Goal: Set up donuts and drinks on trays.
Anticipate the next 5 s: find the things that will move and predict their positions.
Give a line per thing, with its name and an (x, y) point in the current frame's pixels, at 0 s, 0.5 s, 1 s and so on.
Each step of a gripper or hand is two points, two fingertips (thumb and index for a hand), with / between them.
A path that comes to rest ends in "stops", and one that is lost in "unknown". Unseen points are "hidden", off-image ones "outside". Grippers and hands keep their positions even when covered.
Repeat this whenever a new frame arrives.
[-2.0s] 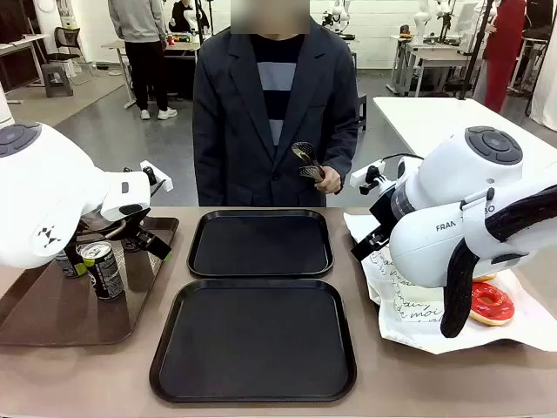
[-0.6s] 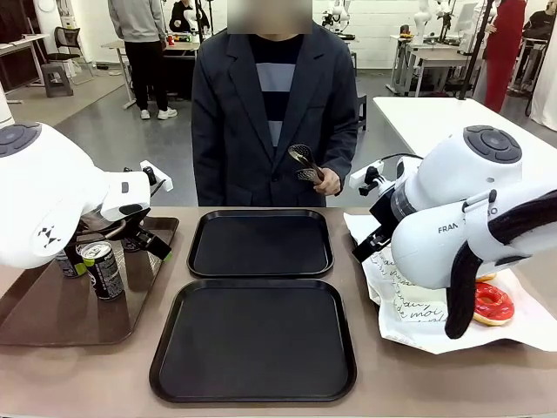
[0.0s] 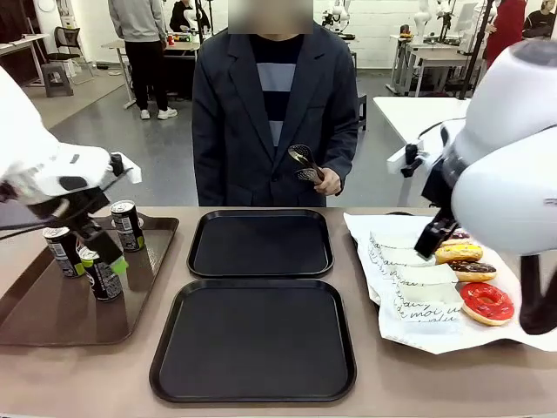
purple iced donut: (448, 239) (448, 239) (448, 239) (448, 239) (448, 239) (448, 239) (447, 239) (447, 239) (445, 204) (432, 180) (407, 158)
white paper holder with script: (397, 243) (397, 243) (397, 243) (397, 243) (397, 243) (397, 243) (397, 243) (397, 243) (397, 243) (397, 243) (377, 218)
metal serving tongs: (311, 169) (311, 169) (311, 169) (335, 172) (392, 178) (450, 185) (480, 209) (470, 213) (456, 192) (430, 177) (412, 162)
hand on the left: outside outside outside outside outside outside outside outside (301, 191)/(298, 199) (363, 226)/(360, 236) (354, 206)/(359, 222)
hand on the right: (320, 172)/(313, 187) (320, 172)/(313, 187) (321, 171)/(315, 187) (344, 172)/(343, 187) (398, 174)/(407, 187) (452, 176)/(470, 188) (476, 190)/(500, 203) (469, 199)/(487, 208) (451, 180)/(469, 191) (419, 171)/(435, 178) (406, 162)/(415, 174)
robot's left gripper: (126, 269)/(103, 247) (102, 265)/(80, 241) (89, 243)/(68, 244) (12, 201)/(8, 232) outside outside outside outside outside outside outside
robot's right gripper: (448, 228)/(419, 256) (472, 221)/(441, 255) (492, 237)/(461, 246) outside outside outside outside stops

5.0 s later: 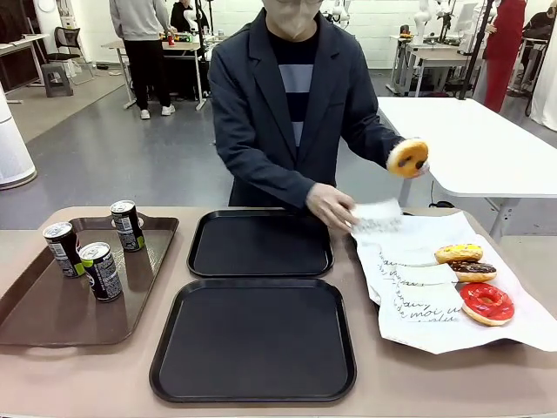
purple iced donut: (407, 158) (333, 147) (266, 177) (268, 205) (283, 270) (304, 346) (307, 350) stops
white paper holder with script: (377, 218) (272, 200) (266, 199) (269, 218) (286, 287) (308, 359) stops
black and green soda can: (102, 272) (102, 272) (102, 272) (102, 272) (102, 272) (102, 272) (102, 272) (101, 272) (97, 264) (86, 245) (57, 243)
metal serving tongs: (412, 162) (351, 156) (309, 171) (315, 160) (338, 163) (342, 163) (333, 158) (323, 154) (319, 153) (324, 155) (356, 164)
hand on the left: (354, 206)/(359, 222) (253, 183)/(256, 199) (246, 182)/(251, 195) (246, 203)/(251, 216) (257, 269)/(260, 289) (278, 335)/(278, 368) (244, 221)/(241, 237) outside outside outside outside
hand on the right: (406, 162)/(415, 174) (364, 154)/(365, 169) (326, 156)/(320, 171) (325, 159)/(324, 173) (332, 167)/(325, 182) (335, 164)/(328, 180) (327, 168)/(319, 180) (318, 163)/(311, 178) (313, 158)/(307, 176) (316, 162)/(312, 179) (350, 167)/(350, 187)
robot's left gripper: outside (71, 216)/(21, 225) (110, 243)/(62, 245) (107, 243)/(58, 246) (112, 254)/(65, 250) (118, 263)/(72, 259) (119, 270)/(74, 268) (117, 269)/(90, 269) (106, 270)/(100, 270) (107, 243)/(77, 244) (78, 236)/(42, 237)

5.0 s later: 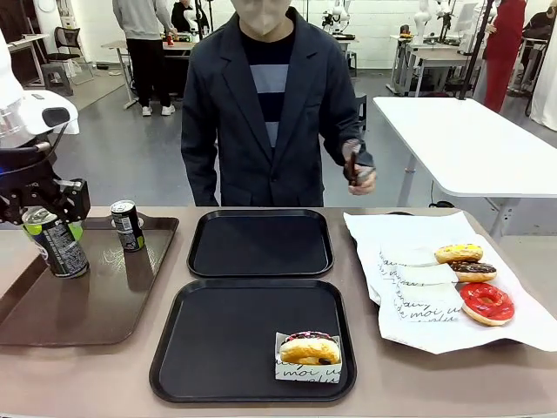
yellow iced donut: (459, 254) (459, 254) (454, 234) (449, 214) (441, 195) (417, 181) (374, 173) (326, 167) (288, 168) (265, 180) (274, 200)
white paper holder with script: (407, 259) (407, 259) (407, 259) (407, 259) (407, 259) (404, 258) (357, 236) (299, 209) (265, 193) (267, 193) (278, 211)
black and green soda can: (57, 243) (57, 243) (113, 258) (169, 272) (214, 284) (213, 283) (212, 286) (211, 290) (210, 293) stops
metal serving tongs: (356, 164) (440, 194) (442, 192) (445, 190) (442, 187) (419, 177) (386, 171) (351, 167) (324, 165) (311, 168) (337, 161)
hand on the left: outside (246, 205)/(235, 210) (282, 209)/(274, 216) (318, 213)/(314, 222) (352, 221)/(352, 231) (378, 244)/(384, 255) (339, 224)/(343, 236) (283, 195)/(284, 206) (249, 177)/(247, 188) (248, 176)/(245, 187) (256, 196)/(258, 209)
hand on the right: (350, 167)/(350, 187) (436, 186)/(461, 197) (435, 184)/(459, 192) (434, 183)/(456, 188) (429, 180)/(449, 184) (408, 173)/(425, 179) (383, 168)/(395, 177) (357, 164)/(364, 175) (337, 159)/(337, 172) (324, 152)/(318, 167) (336, 159)/(329, 176)
robot's left gripper: (78, 236)/(42, 237) (79, 236)/(44, 237) (99, 243)/(66, 242) (207, 273)/(179, 268) (232, 281)/(204, 276) (231, 280)/(203, 275) (229, 283)/(203, 278) (225, 289)/(200, 285) (228, 288)/(197, 284) (230, 292)/(192, 287) (233, 286)/(191, 279)

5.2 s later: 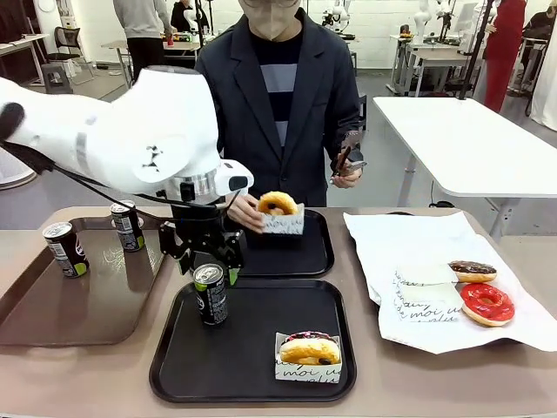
yellow iced donut: (277, 208) (289, 228) (298, 244) stops
chocolate iced donut: (472, 272) (472, 272) (472, 272) (472, 272) (472, 272) (472, 272) (471, 272) (471, 272) (468, 272) (451, 240) (428, 202)
white paper holder with script: (282, 219) (292, 236) (299, 250) stops
metal serving tongs: (348, 158) (344, 157) (339, 157) (321, 155) (318, 154) (340, 163) (392, 190) (455, 227) (477, 240) (452, 219) (421, 195)
hand on the left: (259, 204)/(264, 218) (251, 200)/(251, 210) (237, 188)/(229, 192) outside outside outside outside outside outside outside (295, 195)/(297, 207)
hand on the right: (340, 162)/(333, 179) (337, 163)/(329, 180) (333, 165)/(325, 181) (315, 158)/(309, 178) (311, 157)/(305, 178) (331, 162)/(326, 182) (381, 184)/(385, 200) (443, 214)/(461, 225) (466, 226)/(488, 233) (443, 209)/(460, 214) (411, 188)/(424, 194)
robot's left gripper: (232, 282)/(189, 273) (185, 270)/(137, 256) (158, 265)/(109, 255) (157, 257)/(108, 247) (105, 211)/(57, 217) (57, 210)/(3, 214) (57, 211)/(3, 214) (59, 225)/(8, 227) (68, 223)/(21, 225) (81, 225)/(38, 227) (86, 239)/(44, 240)

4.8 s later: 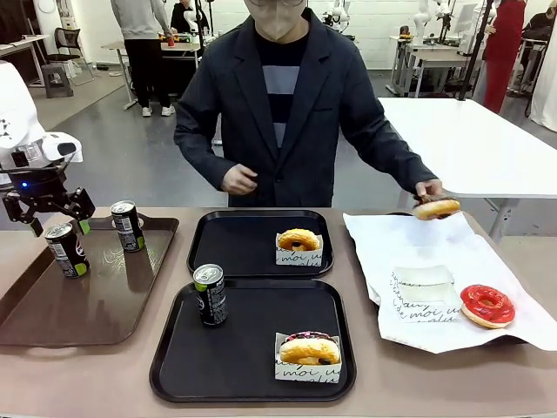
chocolate iced donut: (436, 208) (415, 192) (406, 180) (386, 160) (318, 145) (266, 161) (265, 188) (285, 241) (301, 294) stops
white paper holder with script: (423, 280) (423, 280) (413, 265) (356, 203) (257, 188) (260, 186) (268, 199) (288, 252) (302, 300) stops
black and green soda can: (66, 250) (66, 250) (65, 250) (54, 243) (21, 223) (37, 227) (102, 230) (127, 244) (60, 267) (18, 278) (59, 259)
metal serving tongs: (429, 199) (408, 189) (398, 181) (384, 169) (338, 155) (305, 155) (321, 153) (354, 148) (353, 147) (336, 147) (323, 145)
hand on the left: (257, 175)/(255, 185) (351, 224)/(361, 239) (385, 246)/(391, 259) (334, 186)/(338, 205) (239, 172)/(240, 185) (241, 169)/(244, 183) (245, 183)/(250, 198) (262, 234)/(269, 253) (263, 249)/(264, 267) (232, 186)/(226, 194) outside
hand on the right: (420, 192)/(433, 196) (398, 181)/(411, 190) (388, 176)/(398, 187) (379, 171)/(377, 183) (346, 156)/(343, 172) (320, 153)/(318, 166) (328, 153)/(323, 168) (346, 152)/(341, 172) (345, 152)/(340, 172) (328, 156)/(323, 176) (316, 156)/(312, 175)
robot's left gripper: (85, 232)/(42, 234) (81, 245)/(52, 247) (80, 245)/(54, 246) (75, 238)/(48, 240) (39, 214)/(4, 216) (36, 218)/(1, 221) (120, 224)/(91, 223) (175, 233)/(149, 230) (34, 280)/(6, 270) (36, 276)/(6, 268) (90, 241)/(62, 233)

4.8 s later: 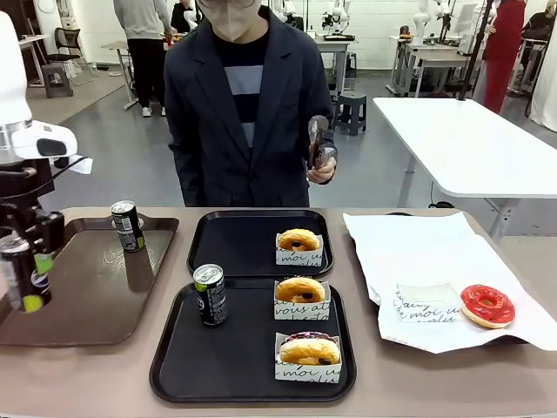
red iced donut: (487, 307) (487, 307) (487, 307) (487, 307) (487, 307) (487, 307) (440, 263) (380, 209) (320, 155) (276, 152) (271, 175)
white paper holder with script: (429, 303) (429, 303) (429, 303) (429, 303) (419, 278) (304, 207) (272, 187) (267, 183) (262, 179) (260, 172) (272, 186)
black and green soda can: (24, 273) (110, 238) (120, 240) (36, 285) (31, 289) (32, 289) (49, 276) (70, 260) (91, 244) (118, 234) (160, 219)
metal serving tongs: (320, 145) (327, 144) (344, 145) (372, 149) (395, 166) (438, 227) (418, 215) (381, 182) (343, 149) (315, 146) (336, 135)
hand on the left: outside outside (283, 193)/(284, 203) (385, 260)/(392, 274) (402, 265)/(406, 279) (283, 195)/(289, 209) (250, 175)/(257, 189) (245, 170)/(252, 184) (241, 165)/(247, 179) (240, 160)/(246, 170) (252, 175)/(258, 185)
hand on the right: (313, 158)/(309, 175) (320, 154)/(315, 174) (335, 151)/(331, 172) (357, 151)/(355, 168) (373, 158)/(374, 176) (408, 207)/(426, 216) (400, 199)/(417, 207) (380, 174)/(390, 184) (360, 149)/(364, 161) (332, 140)/(329, 154) (340, 135)/(335, 151)
robot's left gripper: (48, 267)/(18, 258) (160, 215)/(135, 207) (161, 223)/(136, 215) (51, 285)/(25, 274) (51, 284)/(24, 275) (51, 285)/(24, 277) (59, 279)/(32, 270) (99, 237)/(74, 230) (112, 238)/(86, 232) (118, 235)/(93, 229) (185, 205)/(162, 202)

